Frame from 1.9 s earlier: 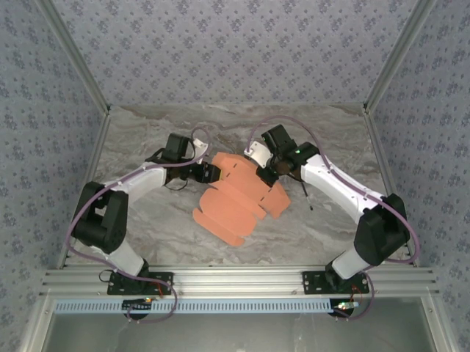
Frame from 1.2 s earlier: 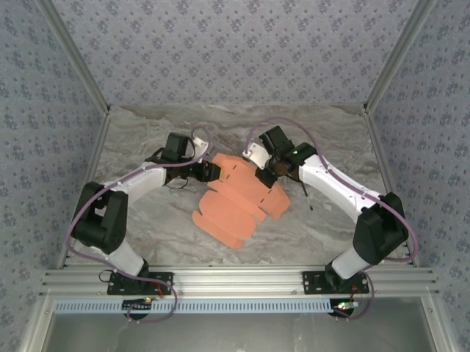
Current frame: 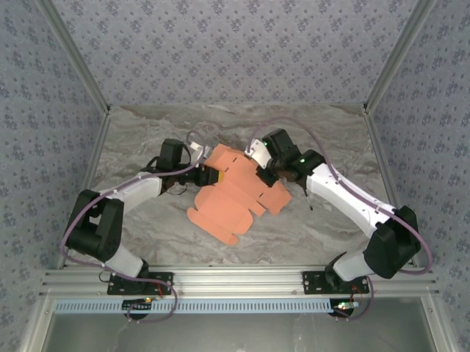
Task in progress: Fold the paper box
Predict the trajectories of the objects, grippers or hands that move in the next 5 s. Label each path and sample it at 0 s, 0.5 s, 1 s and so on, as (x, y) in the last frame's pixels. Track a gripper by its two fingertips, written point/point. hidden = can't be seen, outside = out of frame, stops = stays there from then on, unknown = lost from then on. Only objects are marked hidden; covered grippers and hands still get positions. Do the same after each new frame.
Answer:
robot's left gripper: (221, 175)/(223, 176) (211, 177)/(218, 176) (216, 184)/(223, 184) (241, 190)/(244, 191) (241, 191)/(244, 191) (242, 189)/(246, 188) (234, 186)/(242, 186) (222, 196)/(227, 195) (225, 196)/(228, 195) (225, 196)/(227, 195) (215, 195)/(220, 194)
robot's right gripper: (261, 168)/(261, 167) (261, 171)/(261, 171) (264, 171)/(264, 171) (266, 173)/(266, 172) (264, 172)/(264, 172) (252, 172)/(253, 172) (255, 164)/(255, 164) (256, 164)/(257, 164) (244, 173)/(244, 173) (241, 179)/(241, 178) (248, 170)/(248, 170)

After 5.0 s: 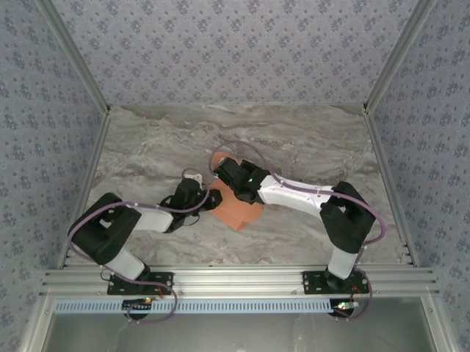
robot's left gripper: (215, 196)/(220, 194) (193, 183)/(200, 180) (186, 185)/(193, 181) (185, 184)/(193, 181) (194, 166)/(203, 163) (213, 149)/(222, 147) (225, 153)/(233, 150) (229, 159)/(237, 157) (234, 157)/(240, 155) (229, 159)/(237, 157) (214, 172)/(224, 174)
robot's right gripper: (248, 170)/(248, 170) (250, 168)/(250, 168) (247, 165)/(247, 165) (250, 166)/(250, 166) (255, 163)/(255, 163) (253, 168)/(253, 168) (253, 169)/(253, 169) (253, 168)/(253, 168) (253, 167)/(253, 167) (257, 169)/(257, 168) (261, 162)/(261, 162)

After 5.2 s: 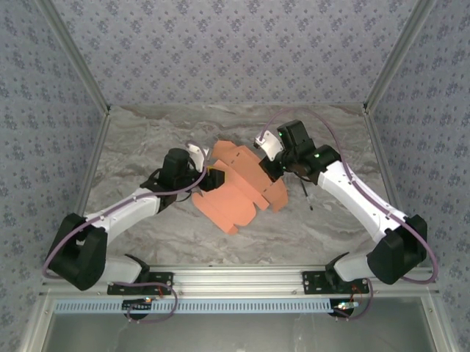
orange paper box: (240, 186) (238, 187) (238, 187) (239, 187) (243, 191) (244, 191) (244, 192) (245, 192) (250, 191) (254, 190) (255, 191)
robot's left gripper: (215, 170)/(225, 173) (211, 162)/(222, 166) (217, 167)/(224, 169) (226, 172)/(233, 175) (230, 178)/(238, 182) (223, 169)/(232, 174) (192, 168)/(203, 168) (184, 167)/(195, 163) (197, 159)/(206, 158) (216, 166)/(224, 167) (221, 173)/(228, 174)
robot's right gripper: (262, 164)/(262, 163) (260, 165)/(260, 165) (260, 164)/(260, 164) (260, 163)/(260, 163) (258, 165)/(258, 165) (264, 164)/(264, 164) (256, 166)/(256, 166) (252, 168)/(252, 168) (255, 166)/(255, 165) stops

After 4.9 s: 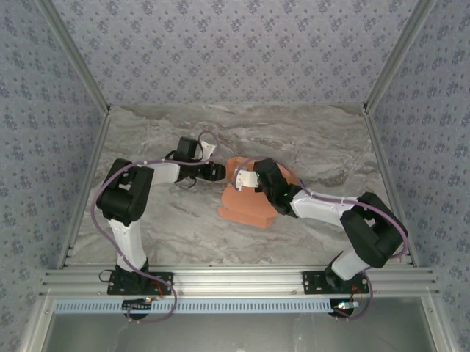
robot's left gripper: (220, 171)/(227, 173) (225, 175)/(231, 178) (229, 175)/(235, 178) (230, 173)/(237, 177) (231, 169)/(239, 174) (231, 167)/(240, 172) (233, 166)/(241, 172) (231, 170)/(239, 175) (230, 171)/(238, 176) (231, 170)/(238, 175) (234, 169)/(239, 173)

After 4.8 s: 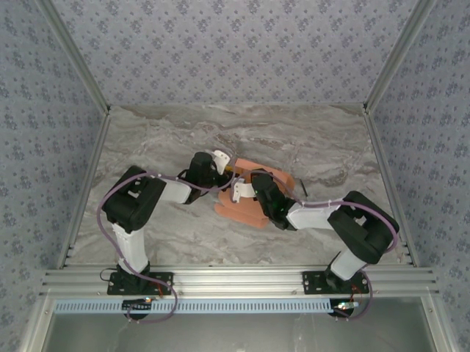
robot's left gripper: (233, 170)/(239, 174) (235, 169)/(238, 170) (235, 167)/(236, 168) (235, 167)/(236, 167) (232, 166)/(236, 167) (224, 169)/(234, 172) (221, 171)/(233, 175) (222, 170)/(233, 176) (229, 166)/(238, 172) (232, 169)/(239, 173) (237, 169)/(241, 172)

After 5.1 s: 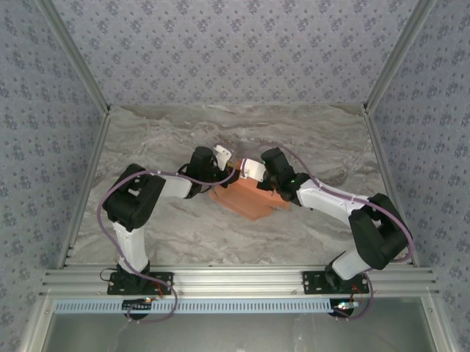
orange paper box: (250, 189) (248, 187) (247, 186) (243, 186) (238, 186) (234, 186) (234, 186) (233, 186) (232, 185) stops
robot's left gripper: (238, 170)/(240, 171) (237, 168)/(239, 169) (233, 167)/(234, 168) (218, 163)/(219, 163) (218, 163)/(219, 163) (219, 165)/(220, 165) (219, 164)/(220, 164) (217, 164)/(218, 164) (216, 163)/(217, 164) (213, 162)/(214, 163) (213, 161)/(213, 161)
robot's right gripper: (260, 169)/(260, 169) (259, 168)/(259, 168) (255, 168)/(255, 168) (254, 171)/(254, 171) (258, 163)/(271, 150) (248, 166)/(265, 161) (248, 172)/(265, 170) (245, 168)/(258, 171) (248, 166)/(259, 170) (253, 183)/(269, 185) (246, 189)/(263, 191)

